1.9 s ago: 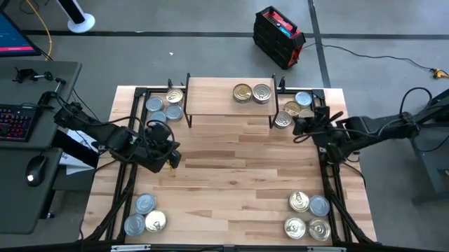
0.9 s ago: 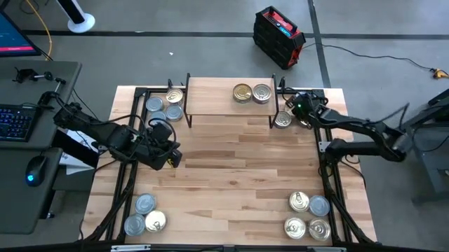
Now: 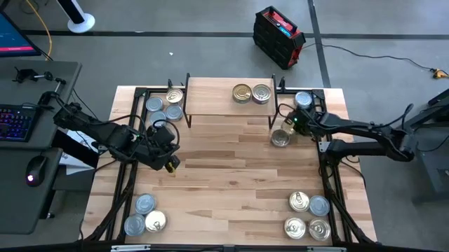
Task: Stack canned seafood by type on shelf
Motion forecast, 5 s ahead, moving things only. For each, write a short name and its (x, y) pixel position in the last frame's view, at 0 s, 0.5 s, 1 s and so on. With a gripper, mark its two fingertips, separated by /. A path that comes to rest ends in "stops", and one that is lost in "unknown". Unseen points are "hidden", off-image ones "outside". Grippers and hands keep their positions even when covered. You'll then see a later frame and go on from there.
gold-lidded can: (288, 127) (288, 139) (281, 163) (261, 178) (230, 180) (229, 180) (229, 180) (229, 180) (228, 179) (226, 179) (228, 175)
silver can with pink and blue label: (280, 138) (275, 146) (269, 148) stops
robot's left gripper: (179, 146)/(179, 146) (179, 146)/(179, 146) (181, 149)/(181, 149) (189, 169)/(189, 169) (204, 187)/(204, 187) (224, 179)/(224, 179) (223, 182)/(223, 182) (221, 180)/(221, 180) (222, 181)/(222, 181) (219, 183)/(219, 183) (217, 184)/(217, 184)
robot's right gripper: (298, 130)/(298, 130) (297, 143)/(297, 143) (294, 167)/(294, 167) (269, 179)/(269, 179) (232, 180)/(232, 180) (251, 189)/(251, 189) (249, 182)/(249, 182) (243, 181)/(243, 181) (240, 182)/(240, 182) (229, 183)/(229, 183) (224, 176)/(224, 176)

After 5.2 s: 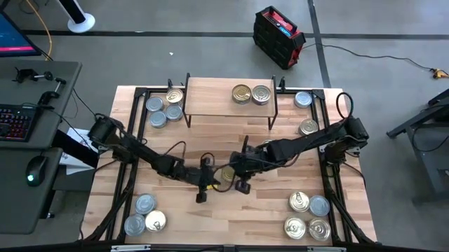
gold-lidded can: (229, 174) (232, 174) (231, 174) (230, 174) (228, 177) (226, 182) hidden hidden hidden (217, 190) (239, 171)
robot's left gripper: (221, 184)/(221, 184) (224, 171)/(224, 171) (220, 173)/(220, 173) (223, 173)/(223, 173) (220, 181)/(220, 181) (218, 187)/(218, 187) (204, 178)/(204, 178) (201, 178)/(201, 178) (200, 182)/(200, 182) (199, 184)/(199, 184) (190, 168)/(190, 168)
robot's right gripper: (236, 173)/(236, 173) (247, 176)/(247, 176) (243, 174)/(243, 174) (241, 175)/(241, 175) (233, 179)/(233, 179) (229, 175)/(229, 175) (227, 188)/(230, 184) (222, 186)/(231, 179) (221, 184)/(230, 177) (228, 182)/(232, 178) (259, 166)/(262, 162)

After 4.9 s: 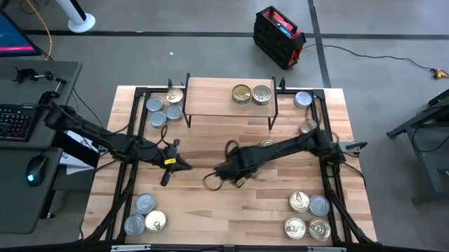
gold-lidded can: (239, 178) (240, 141) (239, 94) (243, 92) (242, 92) (241, 92) (240, 91) stops
robot's left gripper: (191, 169)/(191, 169) (193, 159)/(193, 159) (204, 142)/(204, 142) (198, 129)/(198, 129) (182, 126)/(182, 126) stops
robot's right gripper: (250, 168)/(254, 164) (244, 133)/(246, 134) (244, 96)/(246, 99) (248, 94)/(249, 97) (245, 91)/(247, 97) (244, 90)/(247, 96) (241, 92)/(244, 97) (241, 92)/(244, 98) (243, 93)/(245, 99) (246, 91)/(249, 97) (241, 93)/(243, 99)

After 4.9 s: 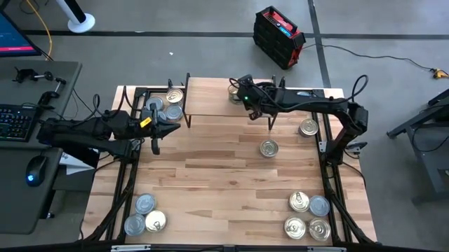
robot's left gripper: (181, 125)/(181, 125) (181, 125)/(181, 125) (181, 125)/(181, 125) (181, 125)/(181, 125) (181, 126)/(181, 126) (180, 126)/(180, 126) (185, 122)/(185, 122) (218, 102)/(218, 102) (218, 95)/(218, 95) (223, 94)/(223, 94) (229, 100)/(229, 100)
robot's right gripper: (241, 93)/(243, 99) (239, 92)/(242, 97) (235, 91)/(239, 96) (236, 90)/(240, 95) (238, 91)/(244, 98) (234, 90)/(242, 98) (251, 100)/(260, 103) (273, 119)/(273, 119) (271, 123)/(271, 123) (269, 121)/(269, 121) (268, 119)/(268, 119)

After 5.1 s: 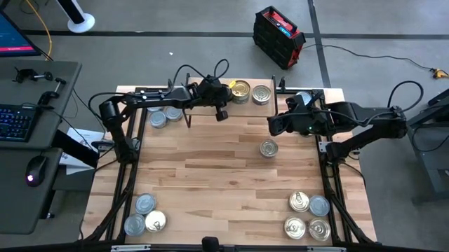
silver can with pink and blue label: (269, 148) (269, 148) (269, 148) (269, 148) (269, 148) (269, 148) hidden hidden hidden (269, 148) (253, 156)
robot's left gripper: (230, 100)/(230, 100) (229, 95)/(229, 95) (232, 94)/(232, 94) (229, 93)/(229, 93) (215, 120)/(215, 120) (195, 149)/(195, 149) (188, 154)/(188, 154) (200, 164)/(200, 164) (200, 162)/(200, 162) (206, 155)/(206, 155) (206, 156)/(206, 156)
robot's right gripper: (267, 119)/(267, 119) (267, 119)/(267, 119) (268, 117)/(268, 117) (268, 117)/(268, 117) (269, 135)/(269, 135) (260, 159)/(260, 159) (283, 157)/(283, 157) (275, 164)/(275, 164) (268, 151)/(268, 151) (271, 145)/(271, 145) (251, 155)/(251, 155)

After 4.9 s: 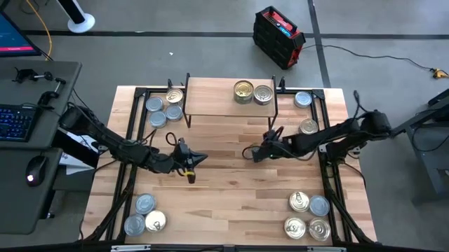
silver can with pink and blue label: (259, 152) (230, 173) (221, 183) (220, 182) (218, 181) (215, 181) (219, 178) (222, 178) hidden hidden (265, 160)
robot's left gripper: (207, 156)/(207, 156) (207, 166)/(207, 166) (211, 184)/(211, 184) (213, 184)/(213, 184) (210, 185)/(210, 185) (212, 190)/(212, 190) (219, 191)/(219, 191) (196, 166)/(196, 166) (193, 165)/(193, 165) (197, 152)/(197, 152) (200, 156)/(200, 156)
robot's right gripper: (257, 151)/(257, 151) (224, 174)/(224, 174) (236, 185)/(236, 185) (230, 183)/(230, 183) (220, 182)/(220, 182) (229, 175)/(229, 175) (230, 177)/(230, 177) (219, 183)/(223, 171) (225, 188)/(228, 172) (236, 178)/(238, 171) (268, 157)/(273, 153)

